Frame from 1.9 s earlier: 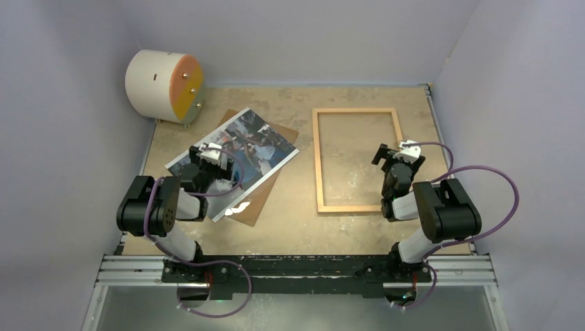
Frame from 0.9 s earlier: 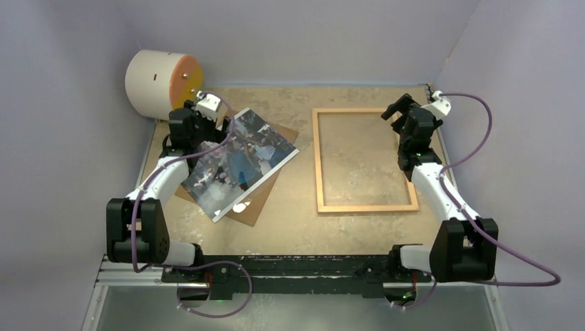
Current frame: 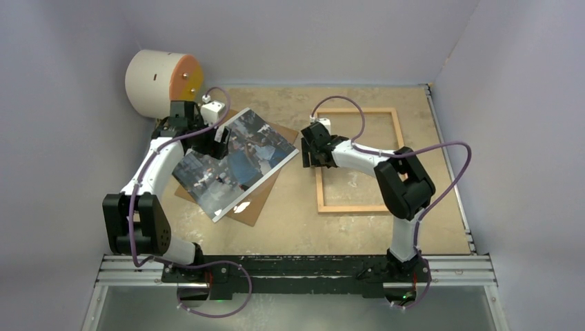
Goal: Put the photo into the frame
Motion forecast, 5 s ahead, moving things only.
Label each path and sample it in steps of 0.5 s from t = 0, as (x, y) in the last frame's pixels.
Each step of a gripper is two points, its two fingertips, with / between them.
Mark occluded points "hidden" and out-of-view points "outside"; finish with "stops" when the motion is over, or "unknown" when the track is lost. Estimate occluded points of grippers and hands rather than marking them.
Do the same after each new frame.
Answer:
wooden picture frame: (363, 159) (363, 159) (358, 157) (332, 143) (305, 137) (313, 141) (330, 142) (350, 148) (354, 151) (344, 153) (335, 160)
robot's left gripper: (205, 143)/(227, 152) (204, 144)/(227, 154) (204, 142)/(228, 152) (205, 142)/(229, 152) (206, 138)/(229, 149) (210, 139)/(232, 150) (219, 137)/(241, 151) (222, 131)/(244, 145) (227, 135)/(248, 151) (233, 144)/(252, 162) (243, 148)/(259, 168)
robot's right gripper: (311, 162)/(330, 160) (317, 161)/(321, 160) (314, 153)/(319, 153) (298, 129)/(303, 131) (284, 116)/(287, 119) (302, 117)/(303, 121) (336, 114)/(337, 130) (361, 117)/(366, 133) (376, 131)/(386, 139) (378, 152)/(385, 156) (372, 165)/(380, 168)

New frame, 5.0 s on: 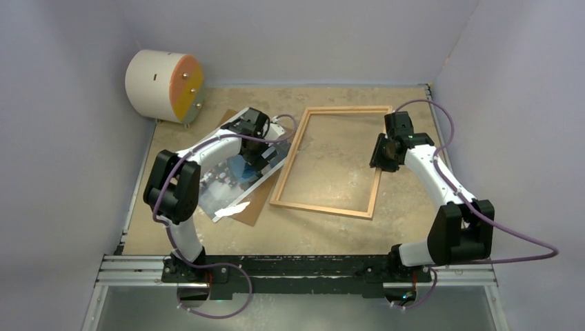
wooden picture frame: (335, 161) (333, 170) (342, 171) (346, 172) (351, 172) (357, 173) stops
robot's left gripper: (244, 148)/(260, 168) (258, 151)/(272, 173) (274, 163)/(284, 187) (249, 142)/(264, 163) (193, 156)/(214, 172) (190, 158)/(211, 175) (189, 153)/(209, 171) (179, 135)/(199, 150) (178, 147)/(197, 160) stops
robot's right gripper: (372, 166)/(380, 168) (373, 176)/(382, 178) (361, 160)/(377, 166) (317, 151)/(331, 155) (298, 157)/(305, 157) (312, 162)/(317, 163) (301, 149)/(319, 152) (286, 144)/(304, 150) (290, 148)/(307, 157) (292, 138)/(307, 150) (289, 132)/(299, 147)

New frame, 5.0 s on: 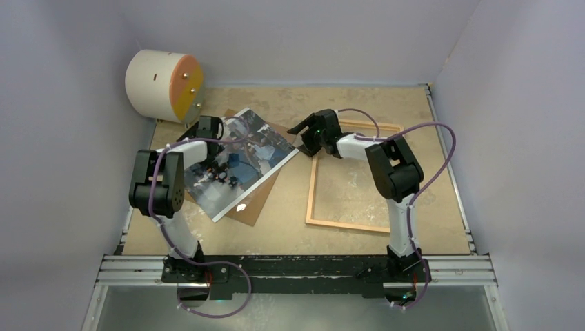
clear plastic sheet: (238, 165) (236, 163) (237, 162) (237, 162) (237, 162) (253, 149) (292, 152) (338, 161) (336, 171) stops
robot's left gripper: (182, 145)/(198, 161) (183, 145)/(198, 162) (183, 146)/(198, 163) (183, 146)/(198, 164) (184, 147)/(198, 165) (177, 132)/(196, 150) (212, 133)/(227, 154) (227, 139)/(239, 161) (237, 119)/(250, 141) (253, 119)/(266, 139) (259, 122)/(271, 143)
robot's right gripper: (288, 132)/(298, 147) (283, 127)/(291, 141) (285, 118)/(291, 129) (285, 121)/(291, 130) (285, 130)/(287, 132) (294, 117)/(294, 117) (378, 138)/(378, 138) (374, 143)/(390, 158) (362, 171)/(379, 189) (342, 177)/(353, 195) (342, 170)/(346, 185)

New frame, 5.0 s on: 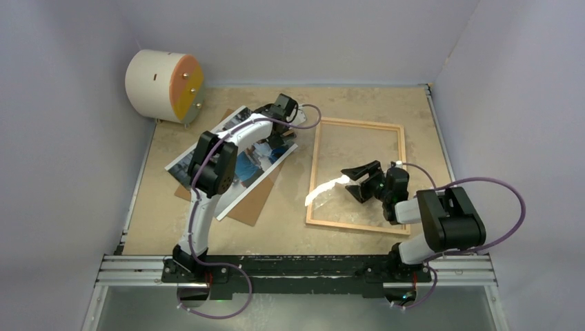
wooden picture frame: (358, 174) (358, 174) (358, 174) (358, 174) (358, 174) (355, 174) (344, 182) (334, 187) stops
clear plastic sheet: (335, 176) (334, 174) (338, 165) (360, 140) (359, 158) (357, 159) (352, 159) (349, 159) (327, 133) (307, 151) (319, 186)
robot's left gripper: (260, 122)/(271, 143) (261, 122)/(271, 144) (260, 124)/(269, 146) (272, 123)/(287, 143) (312, 141)/(325, 161) (304, 153)/(316, 171) (290, 164)/(302, 184) (280, 164)/(292, 186) (257, 113)/(276, 133) (216, 130)/(238, 144) (221, 150)/(240, 167)
robot's right gripper: (342, 170)/(345, 185) (339, 157)/(339, 166) (340, 146)/(340, 146) (393, 113)/(393, 113) (395, 131)/(395, 131) (395, 130)/(395, 130) (389, 131)/(389, 131) (386, 131)/(386, 131) (350, 115)/(350, 115) (320, 137)/(320, 137) (346, 177)/(346, 177)

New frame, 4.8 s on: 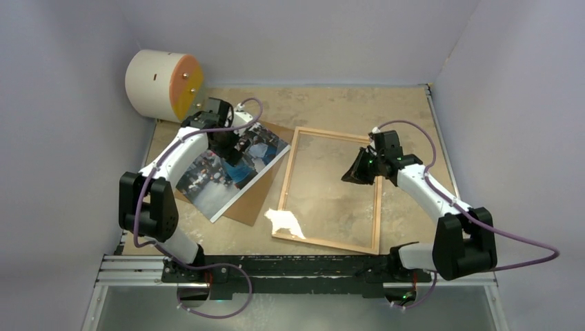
clear plastic sheet: (317, 186) (321, 186) (326, 187) stops
robot's left gripper: (218, 147)/(238, 163) (222, 150)/(241, 167) (226, 150)/(245, 169) (227, 150)/(245, 169) (227, 150)/(245, 170) (227, 150)/(245, 169) (228, 150)/(246, 170) (229, 150)/(247, 170) (230, 151)/(247, 171) (241, 162)/(256, 182) (252, 158)/(266, 179)
robot's right gripper: (342, 178)/(342, 178) (356, 181)/(356, 181) (358, 180)/(358, 180) (359, 180)/(359, 180) (358, 182)/(358, 182) (358, 179)/(358, 179) (357, 179)/(357, 179) (359, 177)/(359, 177) (357, 175)/(357, 175) (359, 179)/(359, 179) (354, 178)/(354, 178)

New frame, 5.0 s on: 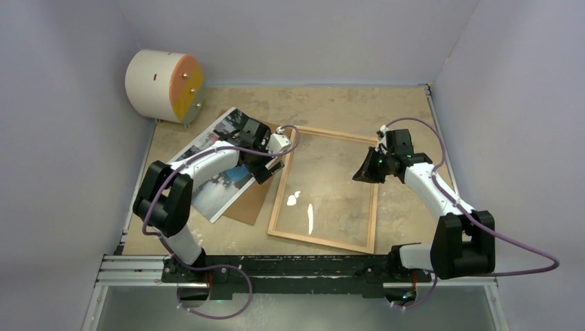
robot's right gripper: (353, 178)/(353, 178) (348, 175)/(353, 178) (345, 165)/(364, 174) (349, 169)/(371, 178) (357, 169)/(380, 177) (359, 167)/(380, 176) (356, 166)/(375, 174) (356, 164)/(373, 172) (351, 161)/(367, 169) (346, 162)/(357, 172) (348, 158)/(359, 168)

